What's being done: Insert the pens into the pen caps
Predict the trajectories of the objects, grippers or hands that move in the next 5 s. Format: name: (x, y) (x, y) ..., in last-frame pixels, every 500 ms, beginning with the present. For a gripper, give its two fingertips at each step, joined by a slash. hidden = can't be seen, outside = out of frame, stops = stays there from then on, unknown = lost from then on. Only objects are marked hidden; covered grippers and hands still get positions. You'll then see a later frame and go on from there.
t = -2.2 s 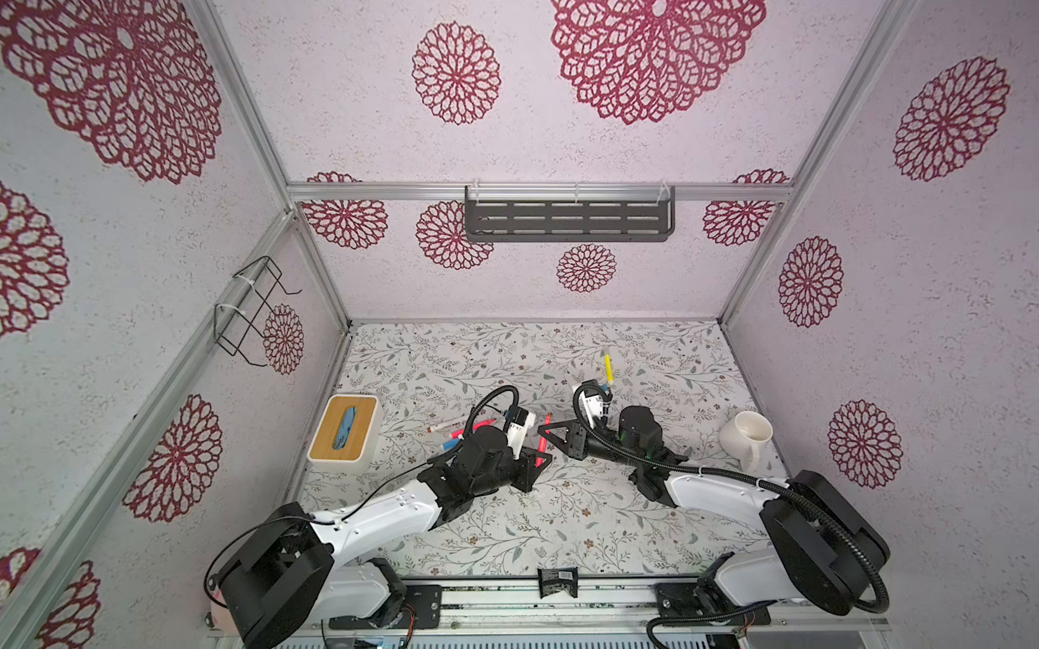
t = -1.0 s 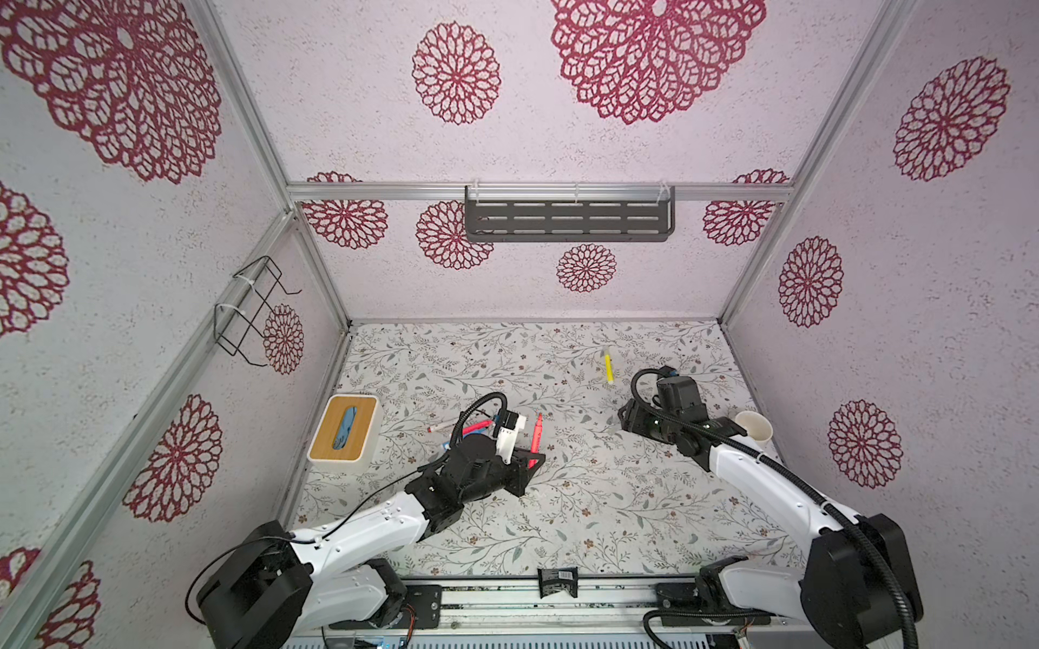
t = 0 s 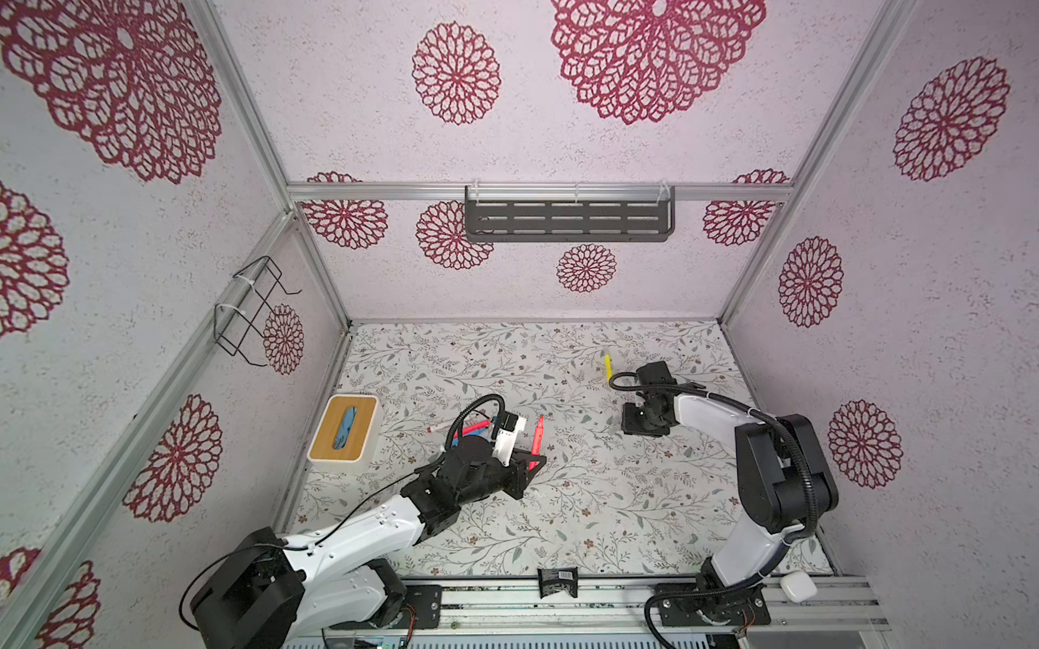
robot's right gripper: (623, 427)/(639, 429) (624, 429)/(638, 430) (626, 433)/(634, 434) (622, 443)/(628, 443) (619, 454)/(633, 453) (611, 445)/(626, 444) (599, 443)/(614, 443) (599, 454)/(612, 453) (600, 442)/(617, 441) (623, 434)/(641, 436) (617, 447)/(633, 448)

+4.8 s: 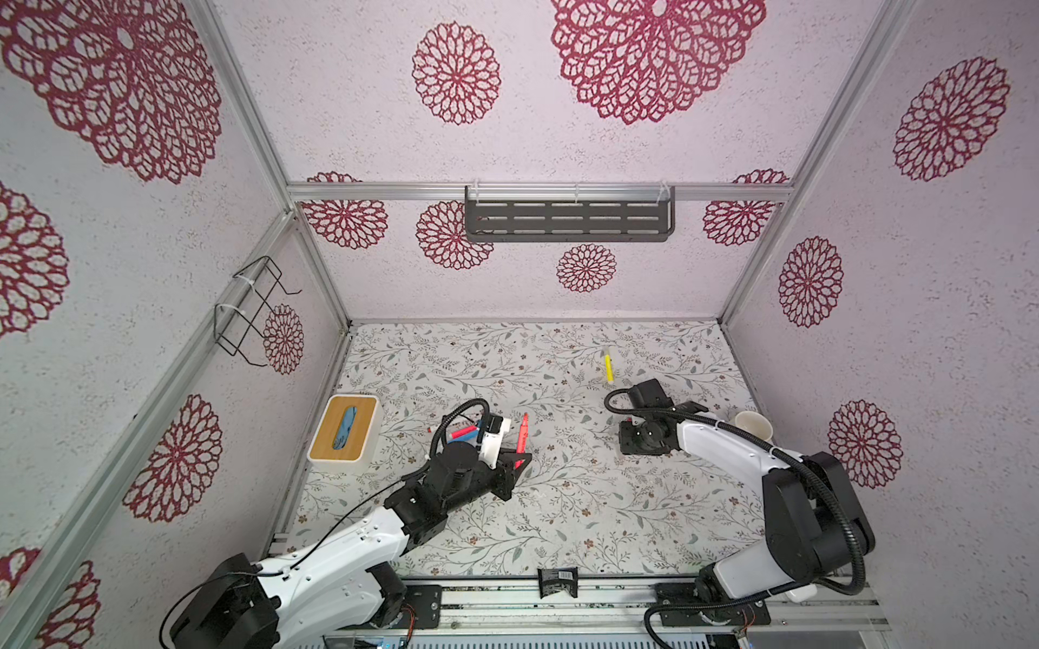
pink highlighter pen: (521, 440) (520, 439) (519, 437) (518, 436) (521, 438) (529, 441) (537, 443) (545, 445) stops
robot's left gripper: (524, 454)/(530, 457) (522, 452)/(528, 455) (522, 452)/(527, 455) (521, 452)/(527, 454) (521, 450)/(526, 453) (533, 457)/(538, 460) (554, 462)/(559, 465) stops
robot's right gripper: (622, 444)/(639, 445) (613, 449)/(626, 449) (613, 451)/(622, 450) (615, 451)/(621, 450) (610, 448)/(616, 448) (594, 413)/(599, 412) (569, 399)/(572, 398) (557, 406)/(560, 405) (555, 407)/(558, 406) stops

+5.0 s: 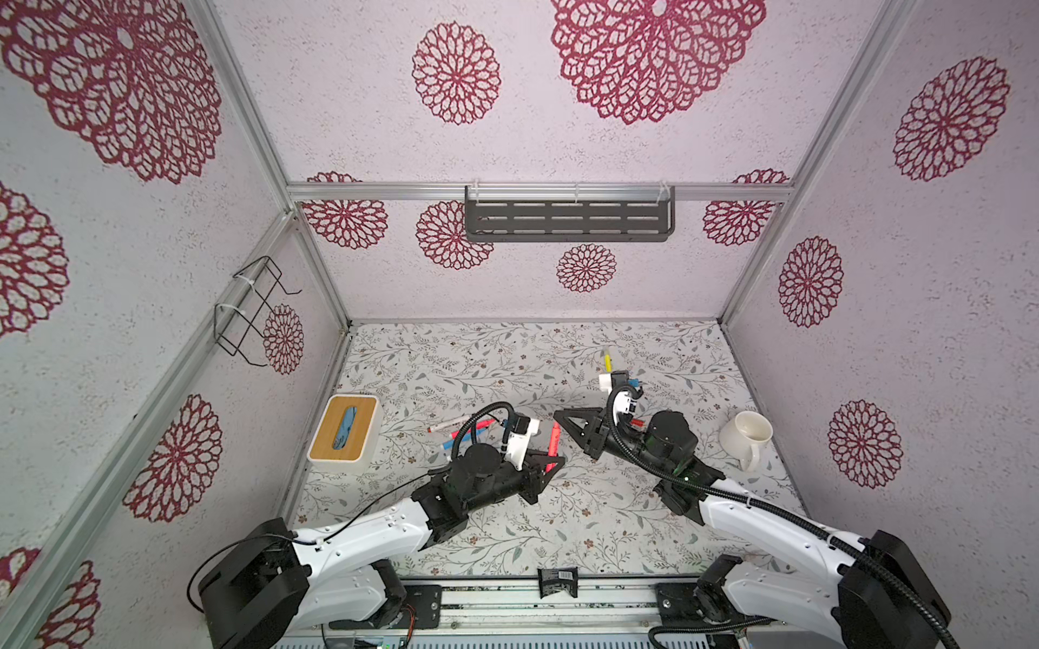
pink highlighter pen: (552, 446) (550, 438) (552, 440) (551, 440) (551, 441) (543, 443) (535, 445) stops
robot's left gripper: (557, 456)/(562, 459) (556, 447)/(561, 450) (558, 449)/(563, 453) (558, 451)/(563, 454) (557, 450)/(562, 454) (551, 455)/(556, 458) (540, 457)/(545, 461) (528, 455)/(533, 458) stops
robot's right gripper: (554, 415)/(556, 414) (556, 436)/(566, 423) (562, 394)/(573, 388) (548, 398)/(558, 393) (544, 406)/(550, 402) (542, 414)/(545, 412) (538, 419)/(542, 418) (525, 418)/(528, 417) (519, 418)/(523, 417) (524, 418)/(528, 417) (528, 423)/(531, 421)

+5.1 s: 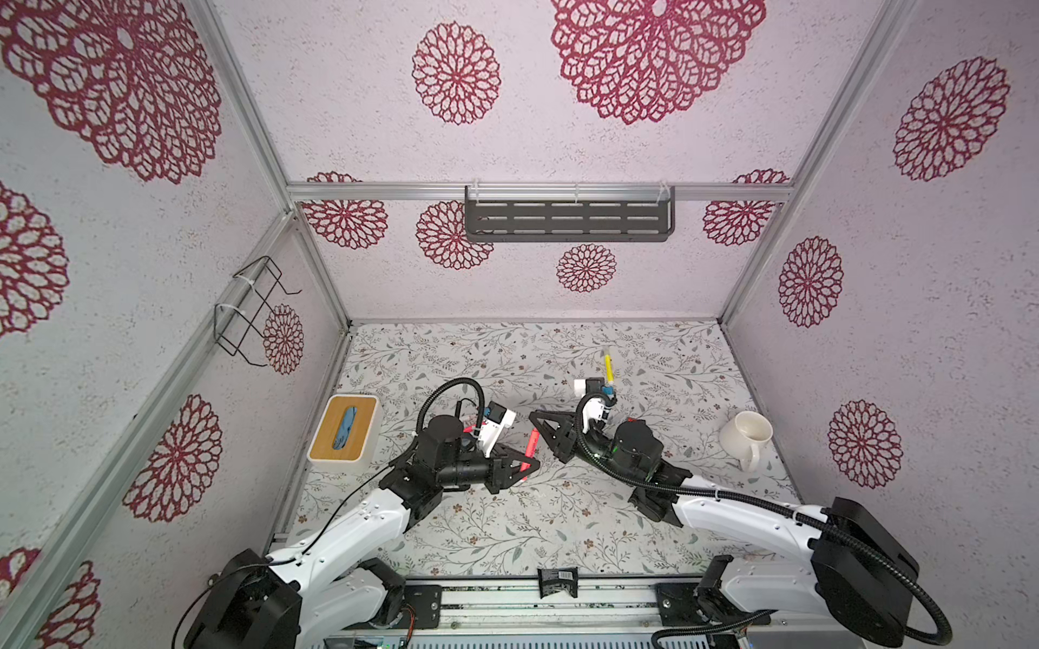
pink highlighter pen: (529, 451) (532, 451) (521, 432) (507, 409) (512, 410) (517, 415) (529, 414) (556, 406) (583, 398) (602, 382) (596, 373)
robot's left gripper: (533, 457)/(536, 459) (537, 453)/(539, 456) (512, 407)/(516, 408) (512, 411)/(516, 413) (522, 420)/(526, 423) (526, 426)/(531, 429) (528, 427)/(533, 430) (520, 427)/(535, 434) (498, 431)/(517, 435) (495, 435)/(514, 438) (490, 437)/(508, 441)
robot's right gripper: (529, 423)/(532, 422) (528, 421)/(532, 419) (522, 470)/(535, 454) (540, 431)/(557, 417) (521, 422)/(536, 411) (514, 413)/(526, 404) (512, 417)/(517, 412) (520, 411)/(524, 408) (581, 387)/(586, 386) (600, 374)/(605, 374) (588, 358)/(593, 358)

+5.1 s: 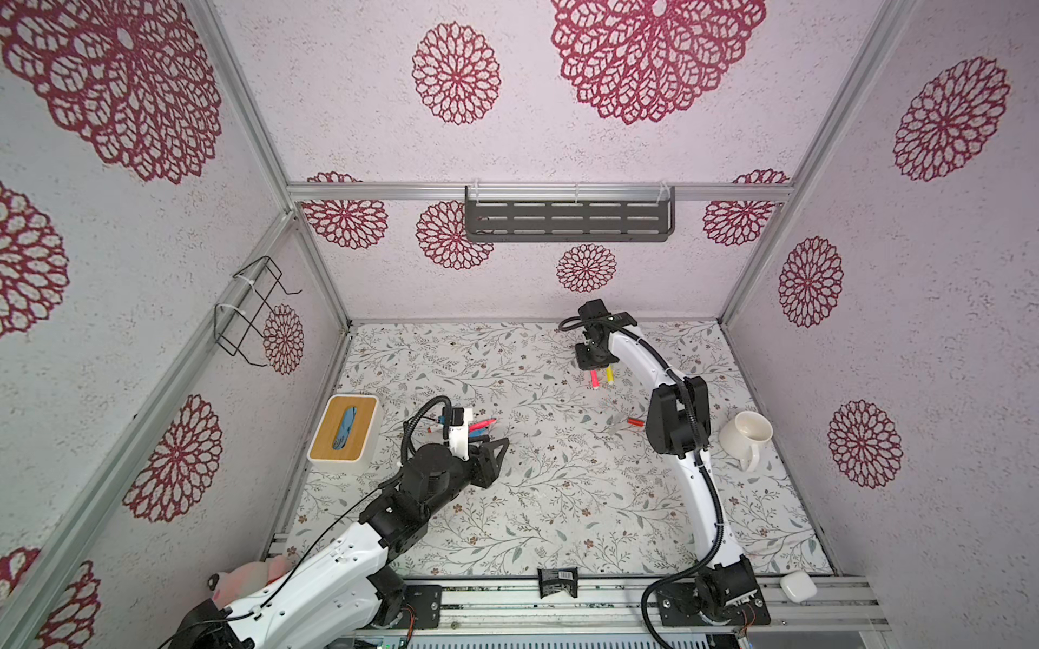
robot's left gripper: (490, 439)/(508, 442) (490, 440)/(508, 443) (490, 439)/(509, 443) (490, 437)/(509, 440) (487, 438)/(506, 441) (486, 437)/(505, 440) (485, 437)/(505, 440) (478, 426)/(499, 427) (452, 433)/(472, 428) stops
robot's right gripper: (590, 363)/(595, 362) (598, 365)/(602, 364) (599, 361)/(611, 359) (578, 355)/(591, 353) (577, 366)/(592, 365) (588, 366)/(603, 365) (582, 364)/(598, 364) (574, 329)/(594, 326) (574, 398)/(591, 390) (582, 432)/(599, 425) (583, 434)/(600, 427)

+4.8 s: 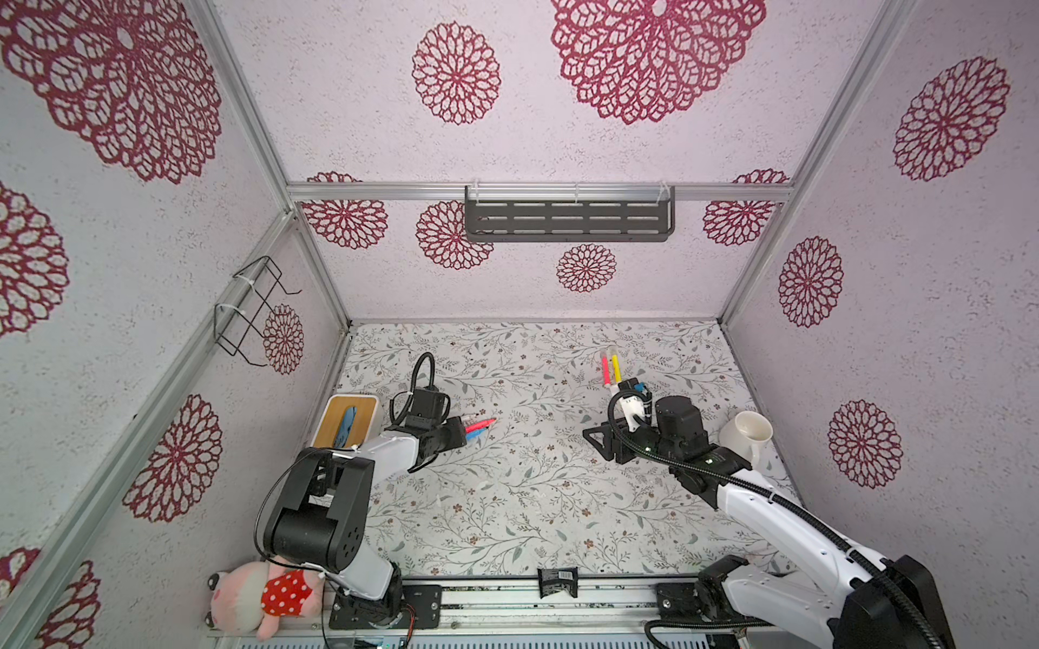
blue pen: (466, 438) (466, 438) (471, 440) hidden hidden hidden (528, 443) (538, 446) stops
robot's left gripper: (447, 437)/(465, 432) (453, 442)/(471, 438) (462, 450)/(479, 447) (473, 453)/(487, 453) (484, 453)/(489, 453) (502, 464)/(507, 465) (525, 452)/(530, 454) (536, 450)/(541, 451) stops
robot's right gripper: (583, 434)/(600, 427) (583, 435)/(599, 429) (585, 436)/(602, 429) (588, 435)/(605, 429) (593, 434)/(610, 428) (592, 436)/(611, 430) (565, 437)/(579, 434) (546, 442)/(557, 440) (540, 437)/(549, 435) (539, 436)/(541, 436) (538, 432)/(540, 432)

